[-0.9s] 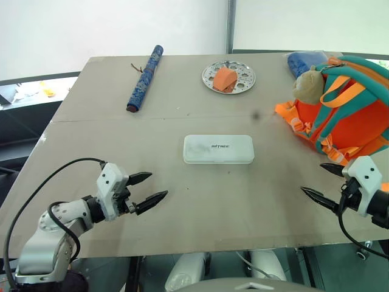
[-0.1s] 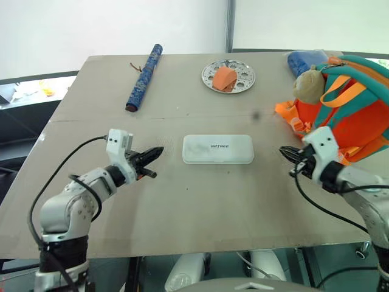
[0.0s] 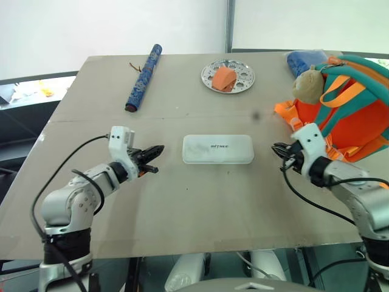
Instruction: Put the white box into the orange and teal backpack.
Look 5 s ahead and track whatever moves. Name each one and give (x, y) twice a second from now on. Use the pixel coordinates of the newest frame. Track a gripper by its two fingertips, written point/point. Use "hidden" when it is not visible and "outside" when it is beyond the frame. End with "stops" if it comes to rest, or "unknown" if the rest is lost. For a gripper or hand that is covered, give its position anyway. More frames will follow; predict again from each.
white box: (218, 150) (218, 150) (204, 147) (203, 151) (200, 139) (201, 131) (190, 113) (181, 88) (196, 81) (230, 109) hidden
orange and teal backpack: (345, 108) (345, 108) (345, 108) (345, 108) (345, 108) (342, 105) (324, 103) (289, 116) (277, 120) (281, 122) (294, 126)
beige plush keychain: (308, 86) (308, 86) (308, 86) (308, 86) (308, 86) (303, 81) (278, 72) (248, 109) (239, 120) (245, 126) (255, 125)
left gripper: (161, 150)/(164, 146) (179, 154)/(184, 150) (189, 152)/(193, 149) (193, 153)/(197, 149) (189, 143)/(193, 138) (190, 136)/(194, 131) (180, 119)/(183, 114) (174, 100)/(176, 93) (188, 96)/(191, 89) (221, 121)/(225, 120) (261, 124)/(266, 125)
right gripper: (275, 145)/(271, 147) (263, 141)/(260, 142) (243, 148)/(241, 148) (243, 151)/(241, 152) (308, 144)/(287, 152) (318, 106)/(307, 108) (287, 74)/(281, 73) (270, 111)/(265, 110) (265, 126)/(261, 127) (270, 128)/(266, 129) (275, 131)/(271, 133)

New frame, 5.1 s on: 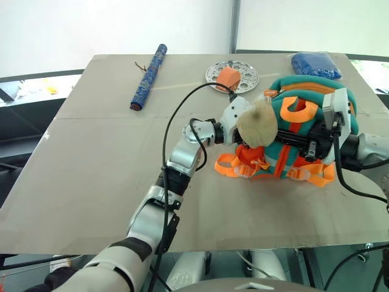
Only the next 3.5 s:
orange and teal backpack: (297, 127) (288, 123) (284, 122) (280, 119) (278, 111) (280, 109) (284, 120) (286, 121)
beige plush keychain: (257, 124) (251, 123) (253, 125) (236, 66) (205, 122) (215, 153) (207, 142) (215, 151)
left gripper: (270, 123)/(274, 125) (230, 121)/(233, 131) (243, 122)/(250, 136) (224, 68)/(228, 66) (195, 123)/(198, 120) (209, 156)/(213, 154) (199, 142)/(208, 147) (171, 158)/(187, 175)
right gripper: (276, 131)/(272, 133) (273, 127)/(269, 129) (276, 127)/(272, 128) (280, 118)/(276, 119) (305, 116)/(301, 117) (314, 104)/(310, 105) (309, 134)/(296, 136) (343, 170)/(318, 189)

